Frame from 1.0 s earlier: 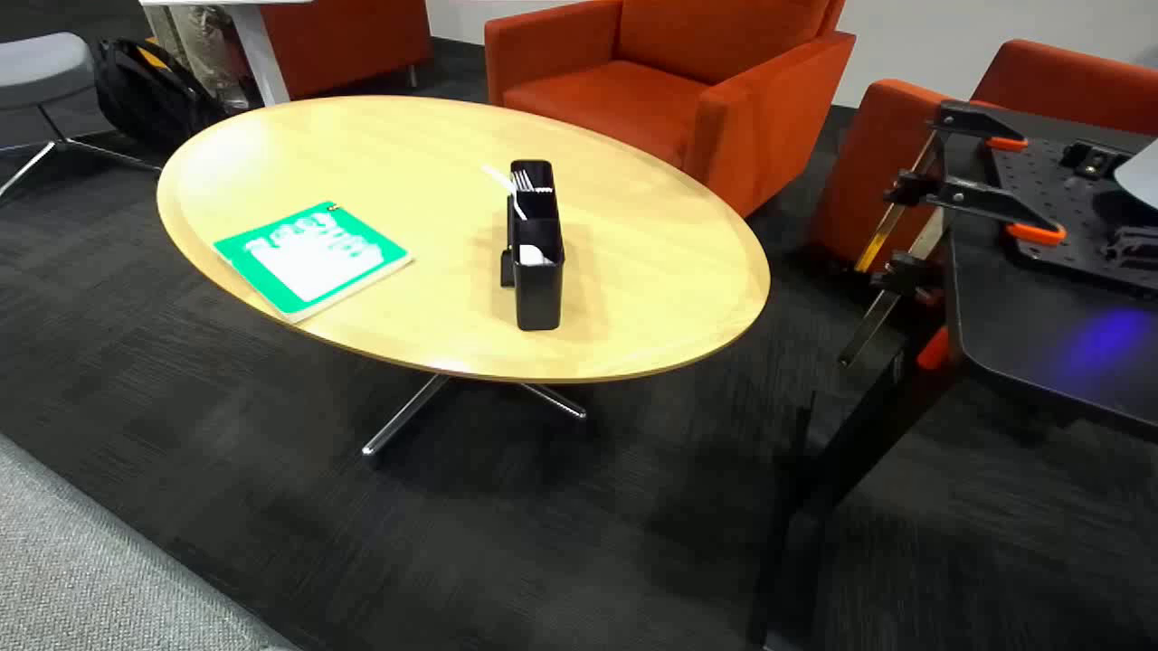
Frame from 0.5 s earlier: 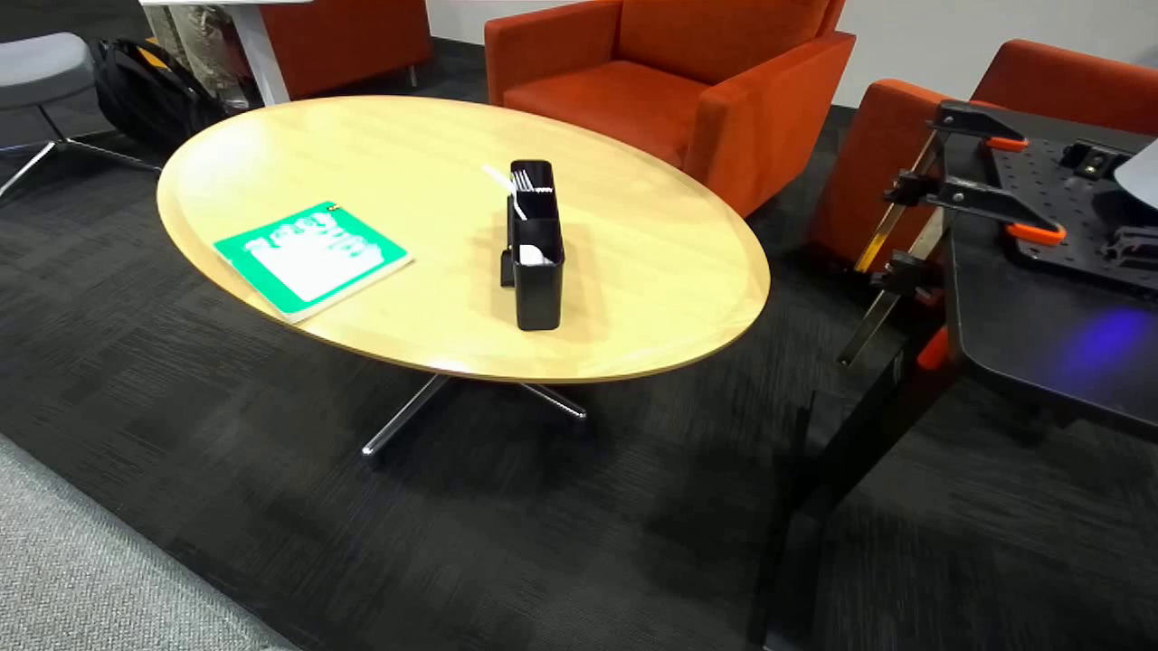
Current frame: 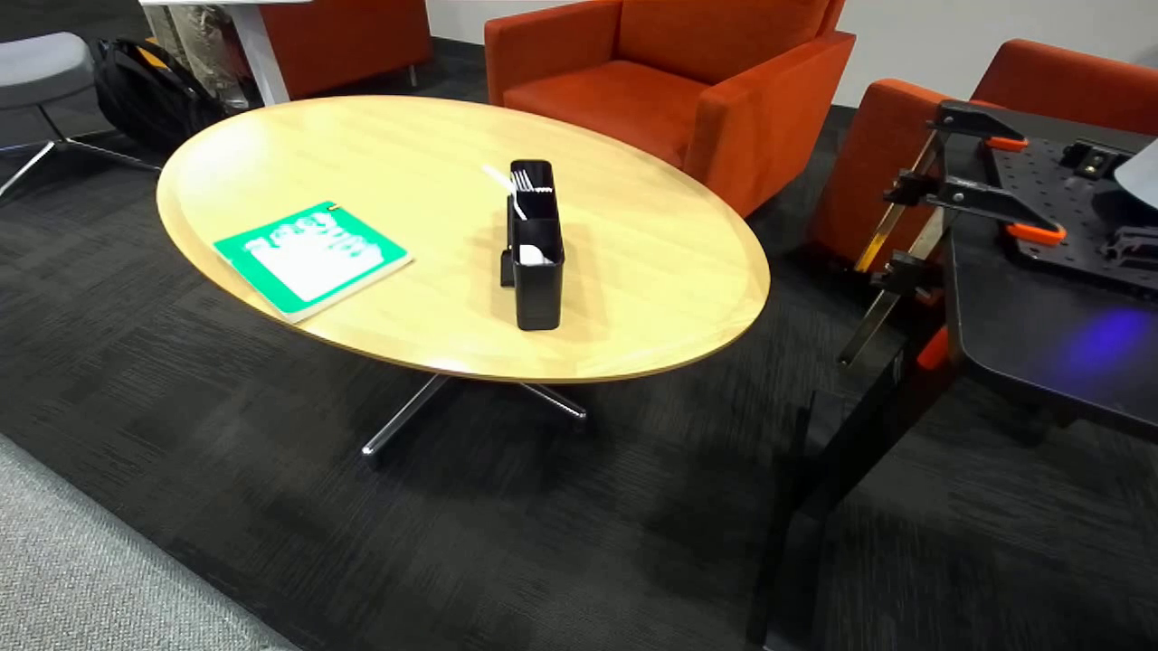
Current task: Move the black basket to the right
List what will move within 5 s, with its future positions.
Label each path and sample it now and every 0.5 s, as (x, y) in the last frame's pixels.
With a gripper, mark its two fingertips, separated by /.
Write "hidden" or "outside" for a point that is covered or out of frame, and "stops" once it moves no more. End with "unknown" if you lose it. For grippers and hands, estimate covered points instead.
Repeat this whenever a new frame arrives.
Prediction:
black cutlery basket: (534, 244) (534, 244) (534, 244) (534, 244) (534, 244) (534, 244) (534, 244) (534, 244) (534, 244) (531, 236) (525, 222)
gripper: outside outside (679, 7)/(616, 10) (674, 29)/(612, 34) (623, 70)/(562, 65) (604, 129)/(547, 126) (598, 163)/(542, 163) (587, 181)/(535, 182) (565, 195)/(543, 195) (552, 197)/(549, 197) (554, 182)/(551, 181)

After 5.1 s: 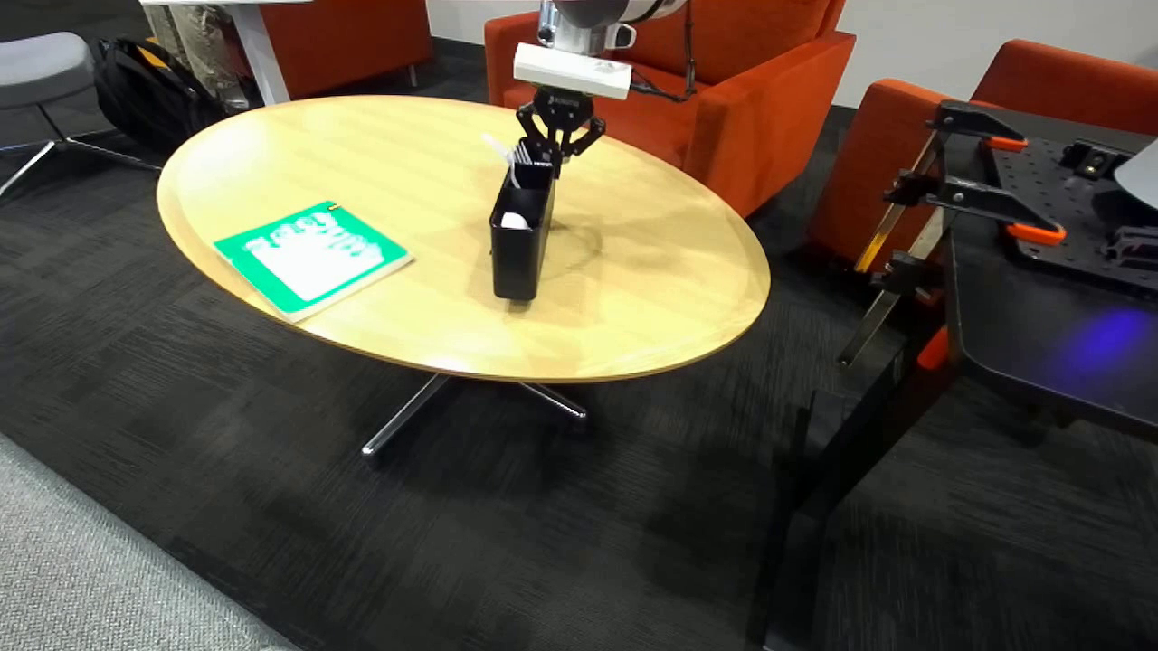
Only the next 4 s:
black cutlery basket: (525, 221) (563, 178) (622, 165) (634, 170) (643, 184) (647, 192) stops
gripper: (556, 176)/(553, 176) (614, 143)/(612, 142) (681, 142)/(679, 141) (697, 150)/(695, 149) (704, 165)/(702, 163) (710, 174)/(704, 170) (716, 164)/(689, 143) (749, 109)/(710, 72) (775, 36)/outside

